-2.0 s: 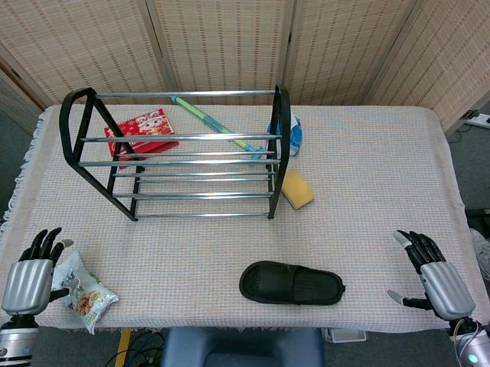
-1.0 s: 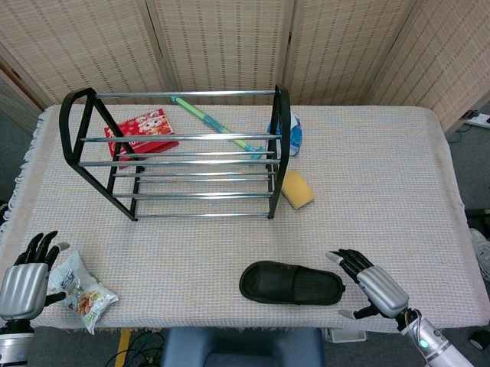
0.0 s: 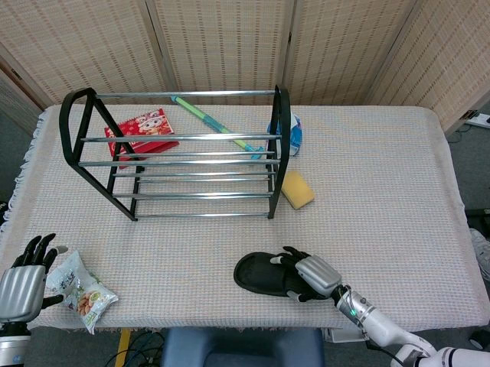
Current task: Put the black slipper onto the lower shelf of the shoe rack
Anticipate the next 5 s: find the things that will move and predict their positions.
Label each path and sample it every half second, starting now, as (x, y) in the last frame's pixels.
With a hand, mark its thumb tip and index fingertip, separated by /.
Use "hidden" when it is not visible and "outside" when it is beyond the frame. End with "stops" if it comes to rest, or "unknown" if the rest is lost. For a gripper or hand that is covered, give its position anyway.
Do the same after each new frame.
black slipper: (284, 277) (262, 265) (237, 252) (224, 249) (224, 249) (224, 249) (222, 249) (217, 253) stops
left robot hand: (74, 294)/(67, 248) (73, 293)/(67, 249) (69, 295)/(62, 250) (67, 295)/(60, 251) (73, 294)/(67, 251) (74, 294)/(69, 251) (75, 295)/(70, 251) (75, 294)/(71, 251) (76, 292)/(73, 248) (106, 276)/(111, 239) (162, 276)/(179, 244)
right robot hand: (288, 293)/(270, 261) (265, 277)/(252, 246) (244, 266)/(232, 232) (243, 271)/(230, 224) (277, 258)/(262, 229) (270, 258)/(255, 230) (269, 263)/(253, 236) (263, 277)/(246, 249) (254, 285)/(232, 256) (302, 265)/(283, 231) (354, 253)/(341, 214)

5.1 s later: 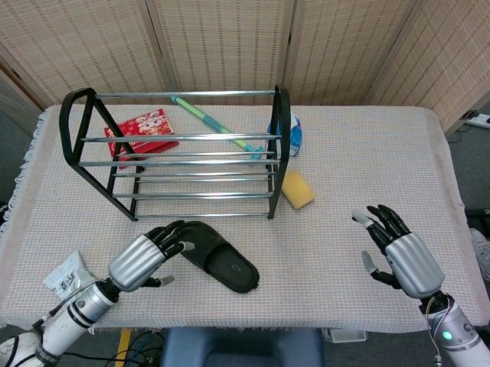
black slipper: (215, 256) (215, 256) (215, 256) (215, 256) (214, 256) (206, 258) (197, 260) (191, 262) stops
left robot hand: (174, 278)/(194, 246) (234, 317)/(249, 274) (252, 315)/(261, 274) (260, 310)/(266, 271) (261, 309)/(265, 271) (250, 315)/(253, 278) (232, 317)/(235, 280) (217, 315)/(224, 281) (204, 303)/(214, 281) (207, 304)/(217, 287) (208, 302)/(223, 285)
right robot hand: (364, 252)/(352, 212) (368, 250)/(359, 210) (372, 249)/(362, 209) (374, 249)/(365, 209) (380, 251)/(371, 211) (379, 251)/(371, 211) (381, 251)/(373, 210) (382, 250)/(374, 209) (380, 251)/(372, 209) (381, 251)/(374, 209) (385, 251)/(379, 209)

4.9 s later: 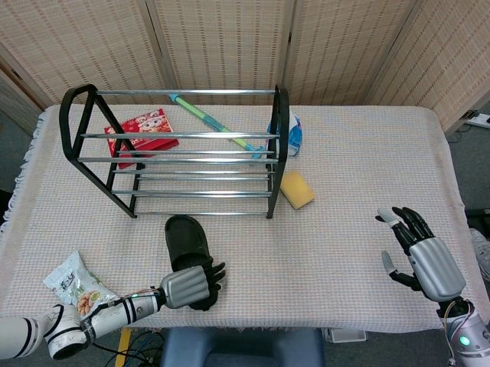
black slipper: (191, 262) (191, 262) (193, 263) (196, 266) (198, 258) (205, 238) (209, 221) (206, 206) (201, 198) stops
left robot hand: (208, 302)/(223, 285) (209, 300)/(223, 284) (207, 298)/(220, 287) (209, 302)/(222, 293) (210, 297)/(224, 291) (218, 280)/(230, 274) (223, 260)/(235, 255) (219, 242)/(233, 236) (217, 230)/(230, 225) (215, 227)/(229, 215) (214, 233)/(229, 227)
right robot hand: (384, 251)/(378, 209) (387, 251)/(381, 209) (386, 251)/(380, 209) (386, 250)/(380, 209) (387, 250)/(381, 209) (391, 250)/(386, 209) (391, 250)/(386, 209) (393, 252)/(388, 209) (395, 252)/(391, 209) stops

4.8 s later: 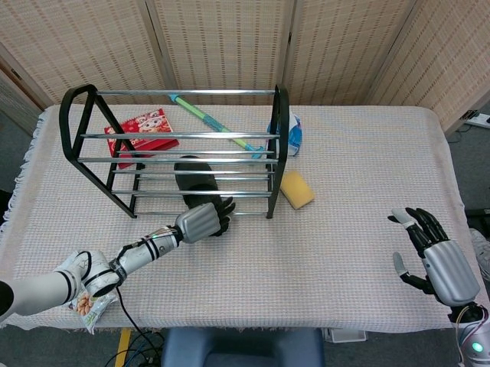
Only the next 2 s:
left robot hand: (214, 232)/(228, 225) (215, 236)/(231, 231) (210, 234)/(225, 231) (206, 236)/(221, 233) (179, 250)/(195, 241)
right robot hand: (396, 252)/(392, 210) (398, 253)/(394, 211) (399, 254)/(395, 211) (402, 254)/(399, 211) (407, 251)/(405, 208)

